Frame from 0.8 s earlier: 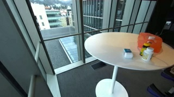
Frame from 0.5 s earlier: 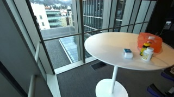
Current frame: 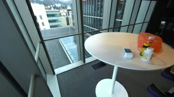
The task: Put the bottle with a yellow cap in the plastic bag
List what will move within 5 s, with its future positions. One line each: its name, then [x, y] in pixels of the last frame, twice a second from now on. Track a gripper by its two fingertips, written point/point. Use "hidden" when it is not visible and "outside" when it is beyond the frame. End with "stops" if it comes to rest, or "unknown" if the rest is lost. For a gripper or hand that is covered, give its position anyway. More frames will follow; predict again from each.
dark bottle with yellow cap: [145, 50] [145, 50] [145, 50] [145, 50] [145, 50] [145, 50] [144, 47] [146, 41] [149, 33] [152, 25] [153, 27]
black robot gripper: [158, 28]/[170, 28] [154, 31]/[166, 30] [151, 35]/[163, 34] [149, 39]/[160, 38] [145, 43]/[156, 42] [143, 46]/[151, 45] [143, 44]/[149, 43] [145, 37]/[152, 36] [149, 28]/[156, 28] [153, 20]/[159, 20] [153, 22]/[160, 23]

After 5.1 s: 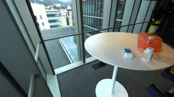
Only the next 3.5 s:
dark bottle with yellow cap: [154, 28] [152, 33] [151, 38] [149, 40] [147, 42] [145, 44] stops
black robot gripper: [154, 23]/[161, 23] [152, 28]/[159, 29] [150, 34]/[157, 34] [148, 37]/[155, 37] [147, 37]/[155, 38] [145, 37]/[155, 38] [145, 32]/[157, 34] [150, 23]/[161, 24]

